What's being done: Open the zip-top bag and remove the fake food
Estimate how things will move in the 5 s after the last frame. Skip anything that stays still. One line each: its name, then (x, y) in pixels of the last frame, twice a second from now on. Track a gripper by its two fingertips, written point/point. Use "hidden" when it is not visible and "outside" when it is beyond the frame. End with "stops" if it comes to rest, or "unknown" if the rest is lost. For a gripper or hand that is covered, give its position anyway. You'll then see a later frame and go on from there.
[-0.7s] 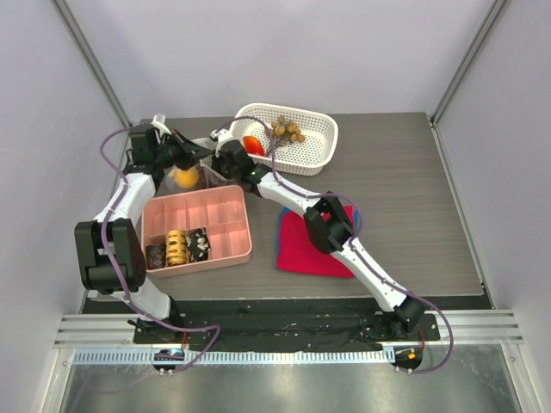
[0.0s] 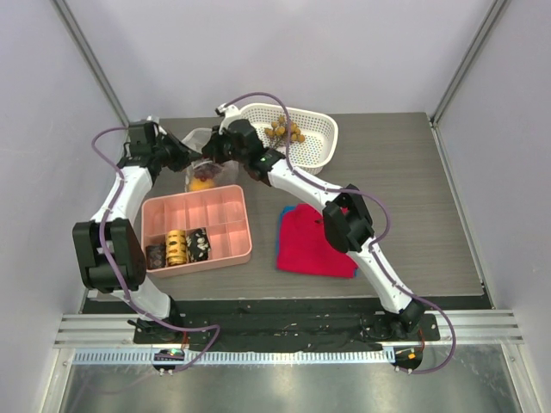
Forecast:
clear polka-dot zip-top bag: (208, 162) (207, 159) (204, 158) (199, 156) (194, 155) (195, 153) (193, 152) (190, 153) (195, 153) (207, 155) (214, 160)
dark red grape bunch: (207, 170) (210, 150) (214, 133) (218, 118) (227, 103) (285, 126) (303, 142) (308, 148) stops
robot's left gripper: (201, 155)/(201, 155) (191, 174)/(191, 174) (195, 183)/(195, 183) (196, 181)/(196, 181) (187, 181)/(187, 181) (179, 179)/(189, 168) (175, 161)/(185, 152) (167, 146)/(169, 145) (173, 145)/(173, 145) (201, 151)/(201, 151) (213, 156)/(213, 156)
robot's right gripper: (204, 150)/(204, 150) (209, 130)/(209, 130) (202, 131)/(202, 131) (183, 129)/(183, 130) (227, 80)/(227, 80) (295, 108)/(296, 108) (311, 120)/(312, 120) (304, 121)/(330, 123) (220, 109)/(244, 108) (212, 128)/(212, 128) (216, 154)/(216, 154)

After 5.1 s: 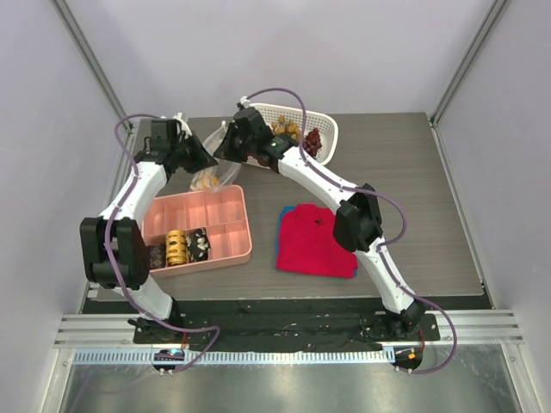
clear polka-dot zip-top bag: (215, 162) (217, 163) (218, 165) (215, 166) (214, 168) (215, 167) (222, 164) (219, 157) (211, 152) (191, 145) (184, 144)
fake orange fruit: (207, 181) (207, 181) (207, 180) (205, 181) (205, 182) (206, 182) (219, 171) (221, 147) (247, 119) (282, 124) (286, 141)
robot's left gripper: (217, 162)/(217, 162) (222, 159)/(222, 159) (229, 160)/(229, 160) (232, 154)/(232, 154) (235, 155)/(235, 155) (234, 159)/(234, 159) (228, 153)/(228, 153) (206, 158)/(206, 158) (196, 160)/(196, 160) (183, 136)/(183, 136) (180, 142)/(196, 126)
robot's right gripper: (217, 156)/(217, 156) (218, 167)/(218, 167) (215, 166)/(216, 167) (205, 174)/(220, 178) (199, 184)/(217, 186) (204, 178)/(216, 179) (217, 162)/(231, 165) (220, 136)/(232, 143) (226, 122)/(239, 128) (286, 127)/(302, 130) (281, 141)/(303, 143)

